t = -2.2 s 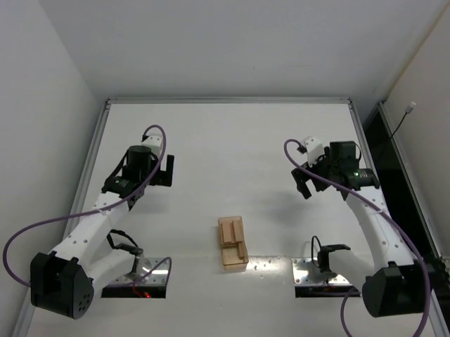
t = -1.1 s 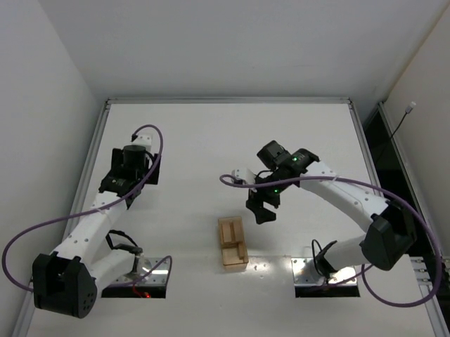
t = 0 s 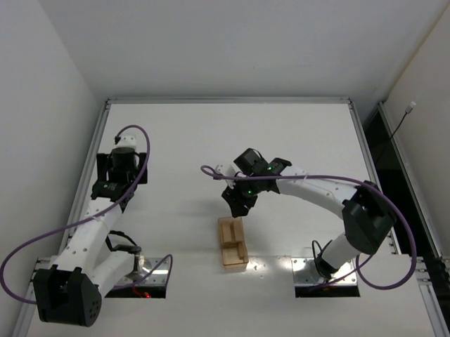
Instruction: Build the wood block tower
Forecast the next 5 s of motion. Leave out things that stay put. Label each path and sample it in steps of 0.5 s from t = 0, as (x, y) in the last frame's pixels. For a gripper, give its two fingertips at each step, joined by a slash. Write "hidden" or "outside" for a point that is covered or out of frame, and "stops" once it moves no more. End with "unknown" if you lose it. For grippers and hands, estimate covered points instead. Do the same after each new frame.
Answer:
translucent amber plastic box: (233, 243) (232, 242) (230, 237) (229, 207) (232, 161) (231, 154) (215, 154) (228, 127) (260, 134) (295, 136) (323, 125)
plain wood block: (226, 232) (226, 232) (224, 227) (224, 202) (226, 167) hidden hidden (200, 188) stops
plain wood block: (228, 237) (228, 237) (226, 232) (224, 224) hidden hidden (214, 192) stops
plain wood block: (237, 231) (237, 230) (236, 226) (235, 203) (236, 169) hidden (225, 202) stops
plain wood block: (241, 251) (241, 250) (238, 245) (235, 238) hidden hidden hidden (229, 184) stops
robot's left gripper: (110, 173)/(137, 172) (112, 173)/(139, 173) (108, 175)/(134, 174) (110, 173)/(136, 173) (111, 170)/(137, 169) (109, 171)/(135, 170) (106, 170)/(133, 169) (108, 169)/(135, 168) (120, 165)/(146, 166) (128, 158)/(153, 159) (129, 156)/(153, 157)
robot's right gripper: (233, 216)/(236, 208) (232, 219)/(233, 211) (227, 217)/(227, 217) (237, 182)/(237, 182) (242, 136)/(242, 136) (235, 150)/(235, 150) (213, 151)/(213, 151) (230, 123)/(230, 123) (271, 125)/(271, 125) (319, 129)/(319, 129) (348, 133)/(348, 133)

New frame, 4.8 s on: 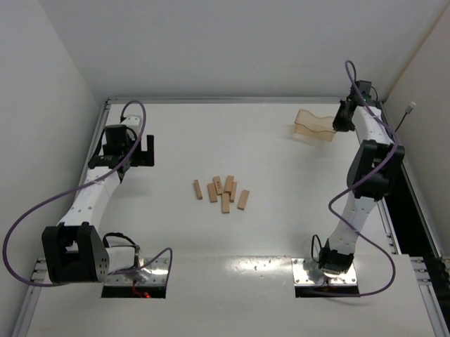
translucent amber plastic box: (316, 125) (335, 125) (337, 118) (336, 123) (335, 124) hidden (336, 124) stops
robot's left gripper: (129, 155)/(153, 157) (131, 158)/(155, 159) (132, 159)/(156, 160) (133, 159)/(157, 160) (135, 159)/(158, 160) (142, 164)/(166, 167) (166, 171)/(189, 178) (196, 181)/(210, 186) (196, 185)/(206, 188) (196, 188)/(199, 189) (202, 179)/(204, 179)
robot's right gripper: (336, 128)/(336, 128) (352, 134)/(352, 134) (347, 130)/(347, 130) (344, 127)/(345, 130) (329, 133)/(338, 152) (294, 141)/(315, 143) (281, 174)/(294, 168) (285, 173)/(299, 167) (289, 174)/(303, 168) stops

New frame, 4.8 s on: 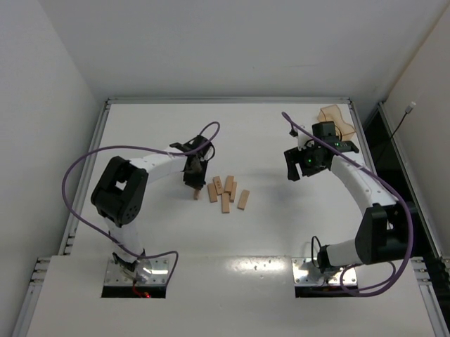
plain wood block: (197, 190) (207, 172) (213, 162) (213, 162) (213, 161) (213, 161) (213, 161) (213, 161) (215, 162) stops
robot's left gripper: (199, 188)/(201, 188) (208, 157)/(209, 157) (212, 160)/(213, 160) (205, 160)/(207, 159) (183, 159)/(194, 159) (190, 173)/(204, 176) (195, 160)/(195, 160) (202, 163)/(202, 163) (211, 165)/(211, 165) (214, 167)/(215, 168) (204, 161)/(222, 163)

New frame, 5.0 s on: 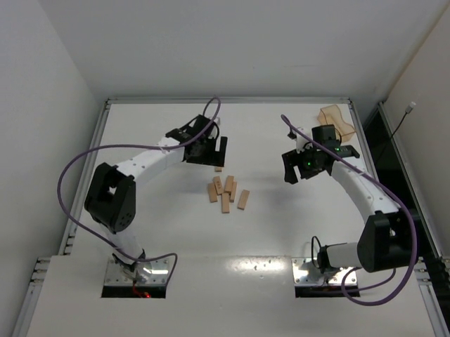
plain wood block: (212, 192) (212, 192) (212, 192) (208, 193) (193, 187) (190, 187) (189, 187) (186, 188) stops
wood block with printed logo: (218, 185) (218, 185) (218, 185) (215, 185) (199, 179) (196, 178) (195, 178) (196, 177) (200, 170) (205, 163) (205, 162)
robot's left gripper: (205, 164)/(223, 166) (203, 192)/(220, 192) (209, 188)/(225, 187) (210, 187)/(219, 186) (189, 181)/(199, 179) (184, 182)/(203, 180) (190, 172)/(205, 171) (194, 178)/(200, 178) (202, 169)/(205, 169) (207, 162)/(210, 161) (205, 161)/(211, 161)

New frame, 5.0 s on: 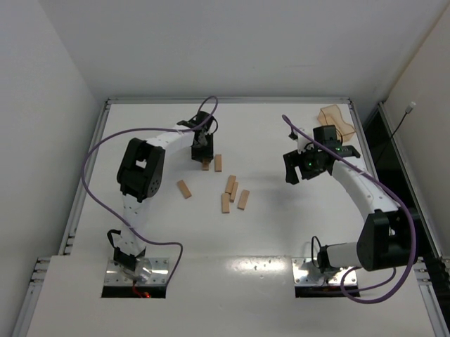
wood block with printed logo: (205, 162) (205, 162) (205, 162) (205, 162) (205, 162) (207, 162) (211, 162) (216, 162) (216, 162) hidden (216, 162)
robot's left gripper: (205, 161)/(211, 161) (203, 154)/(208, 154) (196, 163)/(199, 163) (197, 163)/(199, 163) (197, 161)/(200, 162) (199, 162)/(204, 162) (200, 162)/(208, 163) (196, 165)/(209, 165) (193, 169)/(203, 168) (210, 203)/(221, 205) (217, 201)/(228, 204)
robot's right gripper: (287, 180)/(301, 173) (286, 180)/(301, 174) (286, 180)/(300, 173) (286, 180)/(300, 173) (286, 180)/(300, 173) (286, 180)/(300, 173) (286, 180)/(300, 173) (286, 180)/(300, 174) (284, 185)/(298, 178) (283, 187)/(297, 179) (286, 191)/(299, 183)

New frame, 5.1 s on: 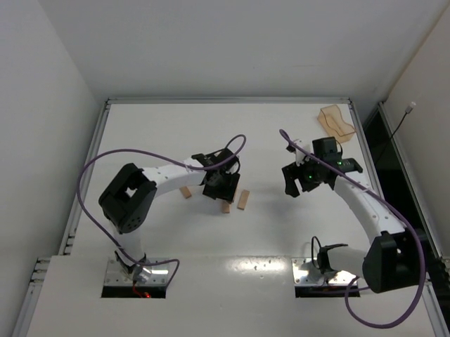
plain wood block: (225, 203) (224, 203) (217, 197) (198, 189) (178, 184) (174, 195) (175, 198) (178, 193) (181, 189) stops
robot's left gripper: (220, 200)/(231, 203) (219, 202)/(230, 205) (218, 200)/(222, 200) (187, 175)/(191, 174) (179, 183)/(183, 182) (174, 195)/(178, 194) (176, 198)/(180, 197) (179, 193)/(183, 192) (181, 189)/(185, 188) (181, 187)/(187, 185) (177, 178)/(190, 175)

